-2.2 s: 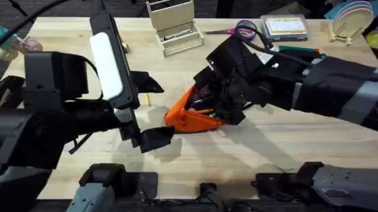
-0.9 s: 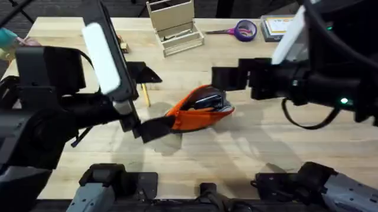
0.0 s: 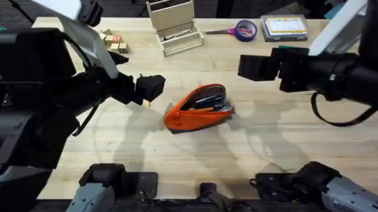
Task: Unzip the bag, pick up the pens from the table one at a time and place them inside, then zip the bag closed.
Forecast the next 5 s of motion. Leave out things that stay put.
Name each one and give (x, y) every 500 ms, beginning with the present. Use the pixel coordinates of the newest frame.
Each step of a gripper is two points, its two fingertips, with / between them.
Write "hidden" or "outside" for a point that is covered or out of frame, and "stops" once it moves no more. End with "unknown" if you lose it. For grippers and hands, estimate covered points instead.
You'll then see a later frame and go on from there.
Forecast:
yellow pen: (145, 91) (145, 91) (145, 91) (145, 91) (145, 91) (145, 91) (145, 91) (143, 89) (142, 88) (148, 71) (176, 54)
robot's left gripper: (129, 58)/(159, 72) (123, 64)/(152, 69) (119, 72)/(147, 70) (121, 80)/(147, 75) (125, 86)/(149, 79) (133, 90)/(156, 85) (136, 88)/(151, 84) (144, 85)/(145, 85) (144, 86)/(144, 86) (145, 61)/(145, 61) (178, 44)/(178, 44)
robot's right gripper: (243, 63)/(276, 63) (243, 63)/(276, 63) (243, 63)/(276, 63) (243, 63)/(276, 63) (243, 63)/(276, 63) (243, 63)/(276, 63) (243, 63)/(276, 63) (243, 63)/(276, 63) (244, 63)/(277, 63) (262, 74)/(298, 71) (273, 85)/(310, 80)

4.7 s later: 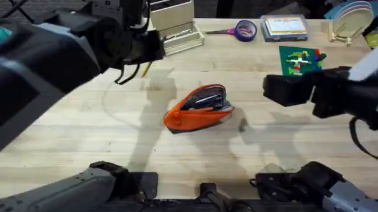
yellow pen: (152, 59) (192, 50) (223, 64) hidden hidden hidden hidden hidden hidden (194, 106) (194, 106)
robot's left gripper: (155, 52)/(155, 52) (196, 46)/(196, 46) (225, 62)/(226, 62) (234, 81)/(234, 81) (219, 93)/(219, 93) (204, 105)/(205, 105) (194, 98)/(216, 111) (193, 97)/(217, 112) (193, 84)/(220, 103) (169, 79)/(197, 100) (146, 86)/(174, 106)
robot's right gripper: (267, 77)/(303, 74) (275, 89)/(312, 85) stops

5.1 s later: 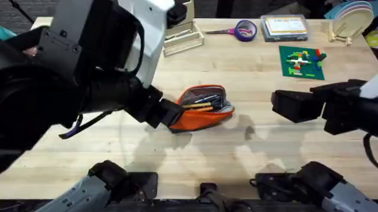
robot's left gripper: (145, 84)/(174, 104) (146, 85)/(173, 105) (131, 82)/(155, 106) (123, 78)/(142, 108) (134, 83)/(145, 113) (138, 90)/(145, 117) (136, 92)/(140, 120) stops
robot's right gripper: (275, 91)/(312, 86) (275, 91)/(312, 86) (275, 91)/(312, 86) (273, 92)/(309, 88) (248, 99)/(277, 93) (224, 111)/(249, 104) (195, 121)/(222, 111) (171, 120)/(200, 112) (160, 122)/(192, 118) (159, 120)/(190, 119) (158, 113)/(186, 114)

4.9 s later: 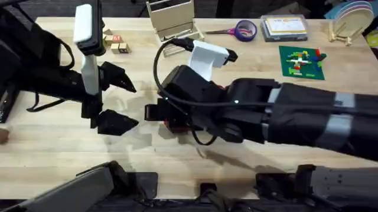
robot's left gripper: (136, 91)/(140, 119) (136, 91)/(140, 119) (136, 91)/(140, 119) (136, 91)/(140, 119) (136, 91)/(140, 119) (136, 91)/(140, 119) (140, 88)/(144, 116) (146, 88)/(150, 117) (156, 88)/(158, 113) (170, 92)/(169, 115) (174, 104)/(174, 104)
robot's right gripper: (157, 113)/(186, 115) (167, 112)/(181, 113) (170, 113)/(174, 113) (169, 111)/(173, 112) (175, 115)/(175, 115) (175, 110)/(175, 110) (179, 104)/(179, 104) (180, 96)/(180, 96) stops

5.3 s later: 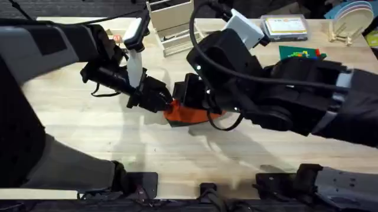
robot's left gripper: (174, 104)/(174, 104) (174, 105)/(174, 105) (174, 105)/(174, 105) (174, 105)/(174, 105) (175, 94)/(173, 117) (162, 79)/(161, 102) (136, 65)/(140, 92) (119, 65)/(126, 90) stops
robot's right gripper: (181, 93)/(181, 93) (209, 82)/(209, 82) (226, 62)/(227, 63) (217, 52)/(247, 61) (212, 58)/(242, 61) (209, 76)/(239, 73) (201, 90)/(228, 83) (180, 99)/(204, 93) (169, 106)/(191, 100) (162, 112)/(183, 105) (157, 107)/(177, 100)

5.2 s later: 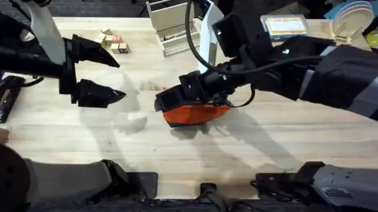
robot's right gripper: (156, 106)/(176, 98) (156, 100)/(176, 92) (161, 89)/(186, 74) (158, 94)/(185, 71) (154, 97)/(183, 74) (154, 97)/(182, 76) (155, 104)/(181, 86) (154, 108)/(178, 91) (156, 108)/(176, 93) (165, 101)/(168, 99) (169, 97)/(169, 97)

